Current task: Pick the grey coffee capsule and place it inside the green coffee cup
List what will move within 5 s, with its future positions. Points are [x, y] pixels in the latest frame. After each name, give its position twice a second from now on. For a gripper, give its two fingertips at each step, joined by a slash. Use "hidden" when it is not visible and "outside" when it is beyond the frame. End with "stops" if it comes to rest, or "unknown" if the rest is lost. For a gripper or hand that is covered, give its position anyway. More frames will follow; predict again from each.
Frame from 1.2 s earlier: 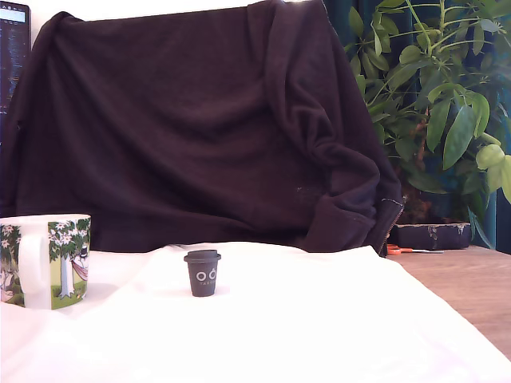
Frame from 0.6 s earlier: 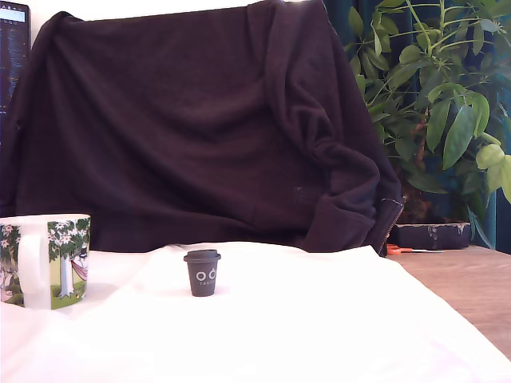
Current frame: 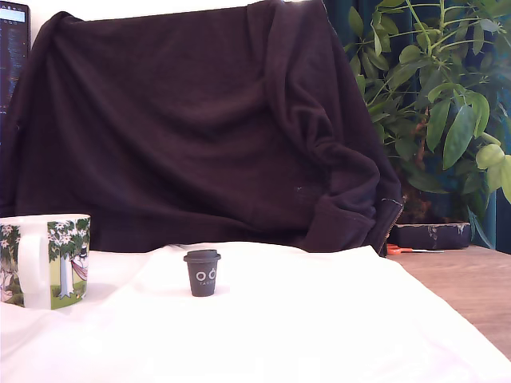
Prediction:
grey coffee capsule: [202, 272] [202, 272] [202, 272] [202, 272] [202, 272] [204, 270] [156, 202] [109, 134] [54, 148] [44, 185] hidden
gripper: outside [121, 40]/[132, 22] [185, 139]/[209, 134] [203, 236]/[225, 243] [200, 267]/[219, 278] [206, 266]/[217, 272] [181, 222]/[192, 223] [110, 136]/[121, 132] [45, 152]/[60, 147] [43, 195]/[60, 190] [35, 204]/[58, 196]

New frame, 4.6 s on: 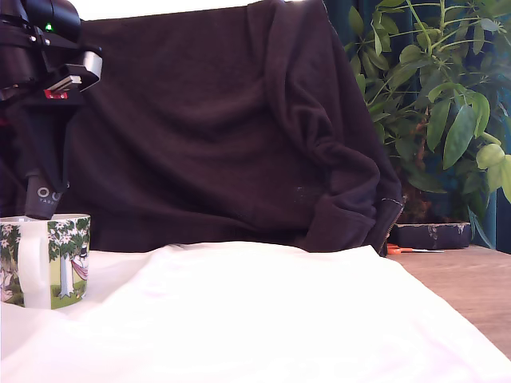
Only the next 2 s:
gripper: [42, 201]/[60, 196] [31, 204]/[59, 196] [48, 199]/[65, 194] [73, 106]/[73, 106] [52, 110]/[52, 110]

